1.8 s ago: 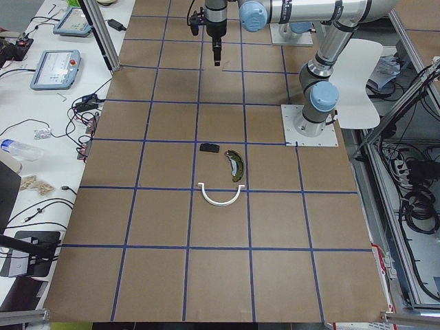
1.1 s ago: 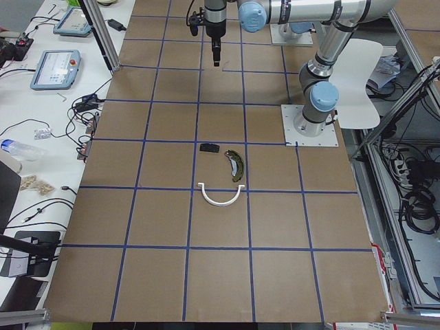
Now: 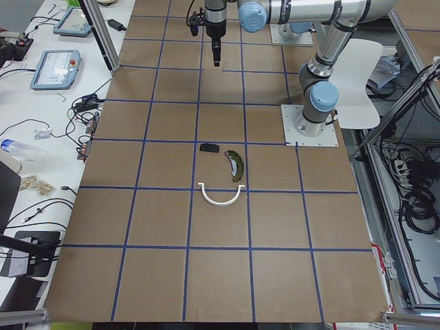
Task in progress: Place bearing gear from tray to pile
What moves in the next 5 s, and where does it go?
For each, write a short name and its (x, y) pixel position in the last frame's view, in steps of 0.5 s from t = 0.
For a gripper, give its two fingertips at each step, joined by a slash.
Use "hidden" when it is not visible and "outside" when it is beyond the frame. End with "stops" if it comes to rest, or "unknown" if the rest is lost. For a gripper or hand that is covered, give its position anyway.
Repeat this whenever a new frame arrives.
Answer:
robot's right gripper: outside outside outside outside outside outside outside outside outside outside (209, 8)/(208, 6)

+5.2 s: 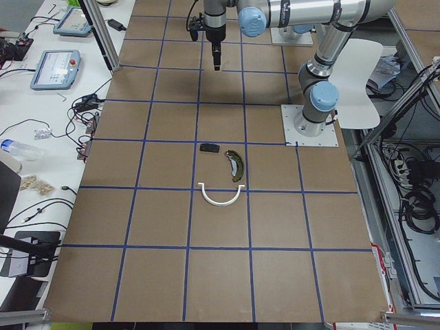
robot's left gripper: (218, 71)/(217, 57) (213, 74)/(212, 60) (212, 77)/(212, 63) (205, 81)/(206, 67) (202, 75)/(203, 62) (202, 70)/(204, 57) (204, 72)/(205, 60) (208, 74)/(209, 63) (210, 75)/(211, 66) (211, 75)/(212, 69) (212, 74)/(212, 71)
robot's right gripper: (210, 23)/(210, 22) (215, 58)/(215, 57) (214, 67)/(214, 65) (206, 54)/(207, 47) (202, 18)/(200, 9) outside outside outside outside stops

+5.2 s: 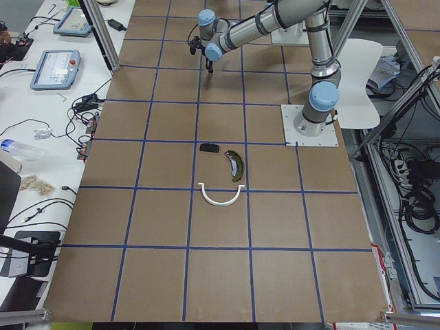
small black bearing gear: (211, 71) (206, 79) (198, 99) (194, 119) (200, 137) (206, 154) (207, 162) stops
small black bearing gear: hidden hidden hidden hidden hidden (204, 45) (209, 61) (212, 74) hidden hidden (212, 74)
robot's left gripper: (211, 73)/(212, 71) (204, 73)/(204, 71) (192, 93)/(192, 91) (194, 123)/(195, 121) (204, 153)/(205, 150) (207, 159)/(208, 157) (210, 160)/(211, 157) (207, 164)/(212, 151) (200, 150)/(204, 135) (194, 112)/(195, 99) (200, 88)/(198, 76)
robot's right gripper: outside outside outside outside (204, 4)/(203, 2) (204, 42)/(204, 40) (211, 67)/(211, 65) (210, 70)/(211, 62) (202, 55)/(204, 46) (202, 17)/(202, 8) outside

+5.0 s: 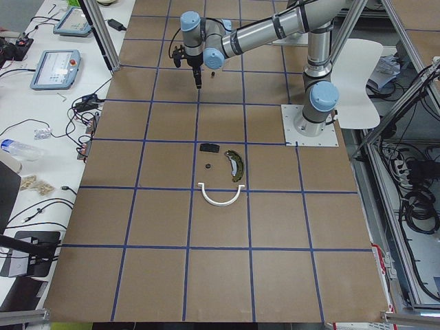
small black bearing gear: (212, 74) (212, 74) (212, 74) (212, 74) (212, 74) (212, 74) (207, 73) (197, 90) (196, 115) (201, 145) (205, 156)
robot's left gripper: (199, 90)/(198, 77) (207, 79)/(200, 68) (211, 76)/(202, 67) (214, 76)/(206, 68) (215, 77)/(208, 70) (213, 75)/(211, 74) (205, 76)/(204, 74) (195, 88)/(195, 86) (193, 118)/(193, 115) (200, 150)/(200, 147) (204, 159)/(204, 157)

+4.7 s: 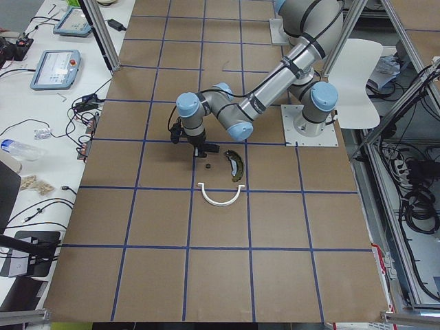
robot's left gripper: (202, 156)/(202, 153) (204, 160)/(205, 157) (207, 159)/(208, 157) (208, 159)/(208, 157) (208, 161)/(208, 156) (206, 165)/(208, 149) (196, 153)/(197, 136) (183, 112)/(184, 96) (189, 74)/(190, 60) (200, 61)/(201, 47) (213, 59)/(213, 45)

